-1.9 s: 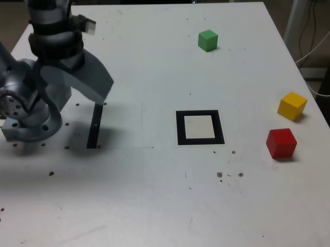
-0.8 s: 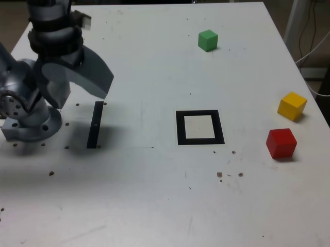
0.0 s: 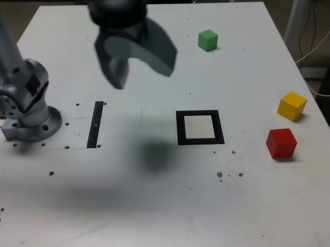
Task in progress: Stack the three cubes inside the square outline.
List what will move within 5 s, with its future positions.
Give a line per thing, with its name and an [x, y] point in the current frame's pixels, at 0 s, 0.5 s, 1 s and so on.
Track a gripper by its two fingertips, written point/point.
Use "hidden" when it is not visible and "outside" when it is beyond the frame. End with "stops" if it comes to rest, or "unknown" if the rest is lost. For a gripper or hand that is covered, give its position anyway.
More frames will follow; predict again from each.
red cube: [282, 143] [282, 143] [282, 143] [282, 143] [282, 143] [282, 143] [280, 143] [279, 142] [274, 137] [258, 129] [224, 111]
gripper: [174, 85]/[126, 81] [231, 81]/[178, 76] [275, 94]/[218, 87] [298, 120]/[242, 111] [301, 143]/[249, 131] [302, 157]/[256, 145] [302, 163]/[260, 151] [284, 158]/[262, 152] [282, 155]/[268, 152] [265, 139]/[251, 135] [250, 121]/[236, 119]

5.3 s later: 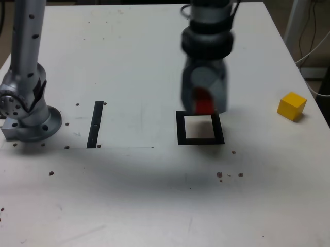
red cube: [204, 100] [193, 108] [197, 116] [198, 119] stops
gripper: [214, 109]/[201, 108] [197, 116]/[184, 114] [208, 129]/[193, 127] [234, 128]/[188, 121] [228, 116]/[183, 108] [247, 76]/[199, 64] [280, 95]/[238, 75] [329, 91]/[282, 74] [315, 116]/[277, 97] [315, 117]/[284, 102] [302, 113]/[291, 107]

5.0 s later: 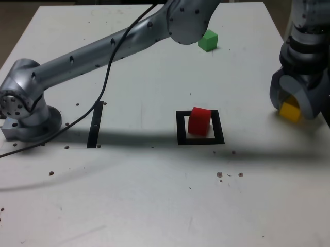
yellow cube: [293, 108] [287, 106] [268, 95] [229, 75] [196, 69] [191, 79] [198, 93] [200, 103] [199, 105] [197, 105] [200, 107]
gripper: [302, 113]/[291, 107] [294, 112]/[284, 107] [277, 100]/[268, 95] [232, 80]/[222, 74] [189, 80]/[177, 77] [202, 87]/[190, 85] [205, 99]/[193, 97] [206, 108]/[194, 105] [207, 110]/[194, 107] [214, 113]/[192, 108] [234, 116]/[189, 105]

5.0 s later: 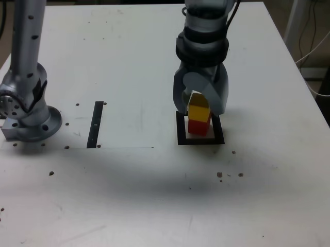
gripper: [234, 116]/[189, 105] [225, 80]/[177, 72] [206, 33]/[163, 24] [220, 1]/outside [228, 6]/[190, 3] [227, 27]/[192, 22] [224, 41]/[191, 35] [223, 48]/[194, 41] [223, 52]/[194, 45] [219, 53]/[195, 47] [215, 51]/[196, 46]

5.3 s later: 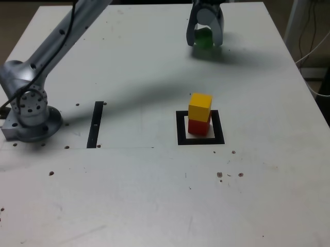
green cube: [204, 39] [208, 25] [210, 21] [190, 39] [181, 58] [189, 77] [196, 87] [199, 93] [202, 93] stops
gripper: [215, 49]/[198, 45] [220, 37]/[202, 33] [225, 32]/[204, 27] [192, 50]/[168, 45] [192, 72]/[169, 66] [203, 95]/[179, 87] [209, 103]/[185, 95] [213, 111]/[185, 100] [231, 114]/[185, 97] [220, 96]/[172, 81] [161, 85]/[115, 69]

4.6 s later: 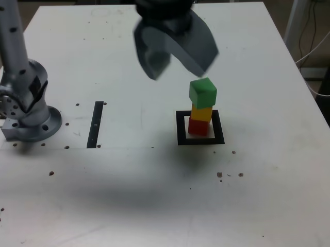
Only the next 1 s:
gripper: [213, 88]/[165, 74] [150, 92]/[105, 77] [125, 102]/[78, 92]

